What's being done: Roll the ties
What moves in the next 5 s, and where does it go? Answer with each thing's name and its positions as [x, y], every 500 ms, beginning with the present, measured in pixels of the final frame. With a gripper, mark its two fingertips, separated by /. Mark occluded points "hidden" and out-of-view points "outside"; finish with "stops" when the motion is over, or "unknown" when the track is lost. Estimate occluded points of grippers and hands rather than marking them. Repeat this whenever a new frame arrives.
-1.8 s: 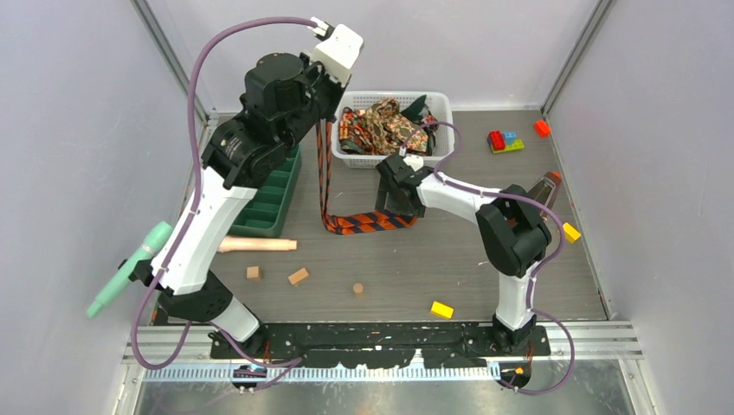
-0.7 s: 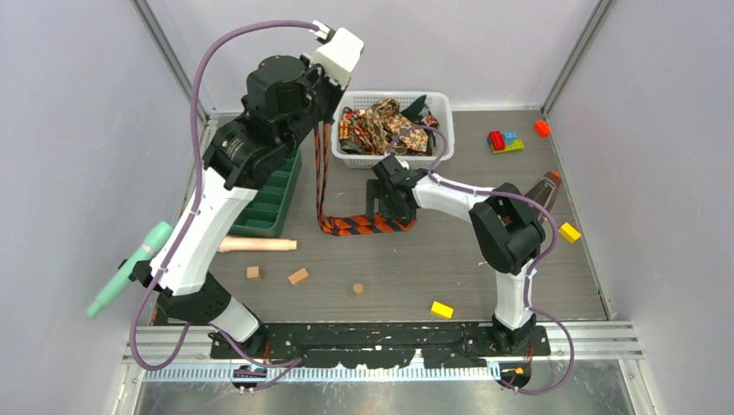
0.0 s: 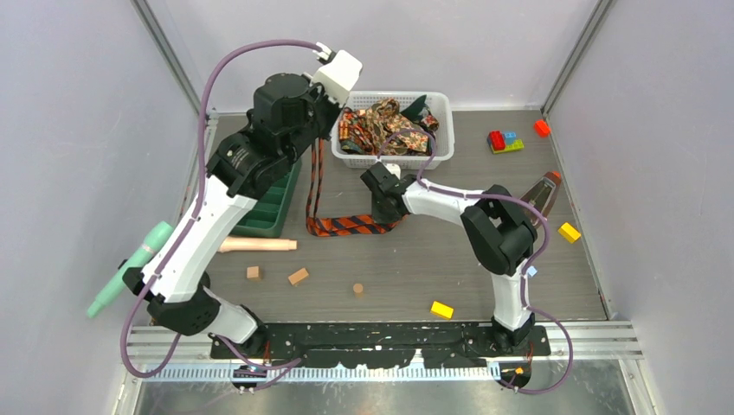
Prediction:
orange and navy striped tie: [337, 214] [352, 219] [418, 216] [425, 225] [430, 233] [432, 236] [434, 238] [435, 241] [434, 245] stops
robot's left gripper: [332, 98]/[334, 99] [312, 112]/[314, 113] [337, 136]/[338, 137] [350, 162]/[352, 163] [326, 159]/[331, 159] [319, 173]/[338, 171] [314, 171]/[331, 167] [314, 168]/[331, 165] stops
robot's right gripper: [380, 222]/[383, 222] [407, 227]/[407, 227] [493, 235]/[494, 235] [537, 243]/[537, 244] [514, 256]/[515, 256] [508, 261]/[509, 262] [510, 259]/[512, 259] [507, 257]/[517, 261] [495, 245]/[532, 260] [460, 242]/[494, 255] [396, 216]/[424, 225]

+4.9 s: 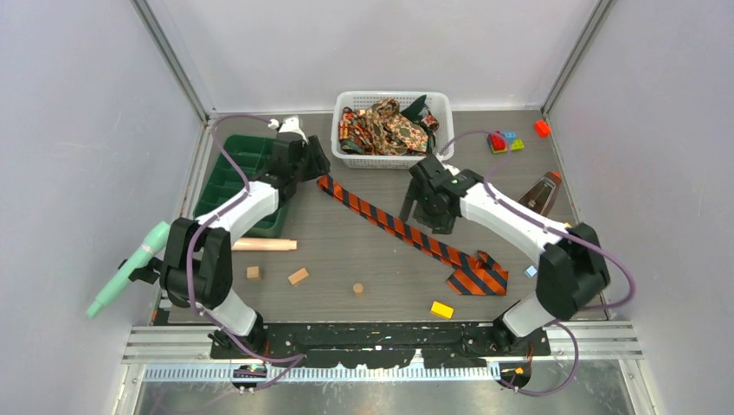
orange and navy striped tie: [437, 249] [437, 249] [437, 249] [437, 249] [436, 249] [436, 249] [434, 248] [433, 248] [432, 251] [447, 266] [455, 275]
robot's left gripper: [311, 167]/[328, 162] [313, 180]/[328, 176] [311, 181]/[327, 179] [313, 183]/[327, 182] [314, 184]/[327, 182] [311, 184]/[323, 181] [309, 183]/[322, 181] [307, 183]/[319, 180] [310, 183]/[321, 180] [323, 193]/[333, 188] [329, 202]/[340, 197]
robot's right gripper: [405, 221]/[433, 231] [385, 211]/[412, 220] [387, 216]/[414, 223] [387, 217]/[414, 224] [385, 223]/[412, 232] [384, 223]/[410, 236] [384, 226]/[409, 237] [390, 234]/[407, 239] [401, 239]/[401, 239] [411, 248]/[413, 248] [445, 277]/[447, 278]

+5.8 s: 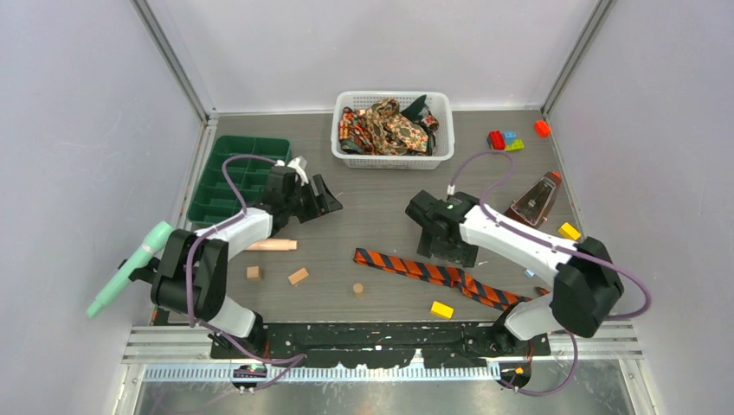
orange and navy striped tie: [459, 281] [460, 282] [461, 282] [461, 282] [461, 282] [462, 282] [464, 283] [474, 288] [478, 290] stops
robot's left gripper: [324, 213]/[341, 206] [322, 217]/[345, 208] [332, 249]/[353, 244] [346, 253]/[363, 249] [355, 256]/[367, 254] [356, 259]/[360, 258] [358, 252]/[360, 252] [355, 253]/[357, 253] [356, 252]/[357, 252] [355, 253]/[357, 253] [361, 256]/[362, 256]
robot's right gripper: [432, 257]/[465, 265] [417, 236]/[450, 246] [392, 243]/[399, 245] [385, 248]/[390, 249] [388, 248]/[394, 249] [388, 248]/[394, 250] [383, 256]/[387, 257] [373, 256]/[373, 256] [366, 255]/[366, 255] stops

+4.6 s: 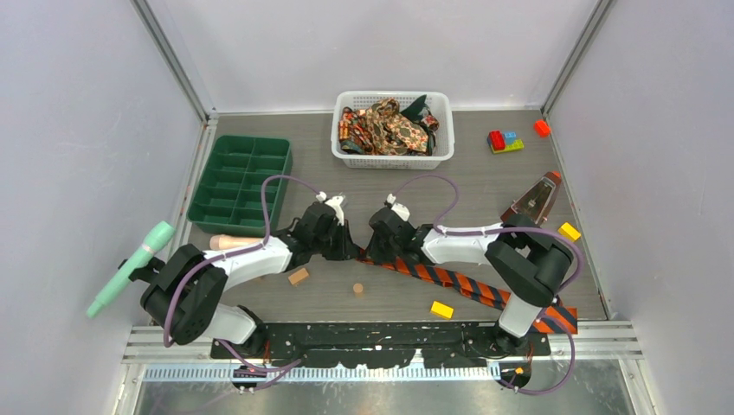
robot's left gripper: [356, 254]/[357, 254] [361, 256]/[363, 256] [367, 255]/[369, 255] [365, 257]/[372, 258] [364, 257]/[373, 259] [360, 254]/[373, 257] [361, 250]/[375, 253] [363, 251]/[372, 253] [364, 251]/[377, 255] stops
robot's right gripper: [365, 255]/[365, 256] [368, 254]/[368, 254] [382, 250]/[383, 250] [387, 258]/[387, 258] stops

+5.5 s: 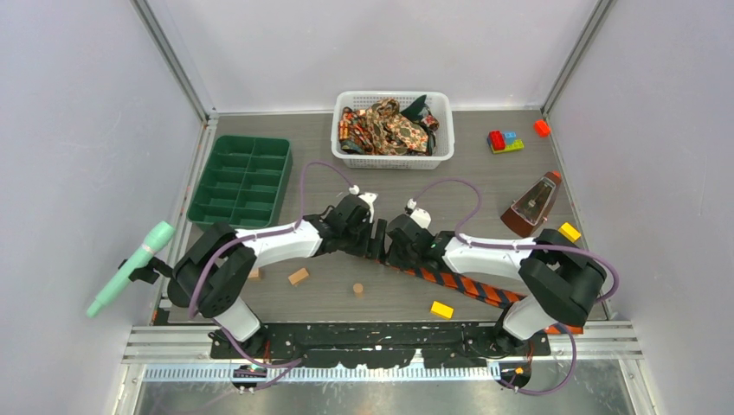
robot's left gripper: [362, 249]/[384, 255] [356, 243]/[380, 249] [345, 231]/[371, 237] [341, 241]/[342, 241] [349, 243]/[350, 243] [352, 247]/[353, 247] [353, 247]/[354, 247] [353, 247]/[354, 247] [356, 250]/[357, 250] [360, 249]/[361, 249] [363, 250]/[364, 251]
robot's right gripper: [385, 261]/[386, 261] [385, 258]/[385, 259] [381, 253]/[381, 253] [373, 249]/[373, 249] [371, 252]/[372, 252] [366, 251]/[366, 251] [361, 250]/[361, 250] [360, 248]/[361, 249] [368, 248]/[369, 249] [373, 250]/[374, 251] [374, 246]/[375, 246]

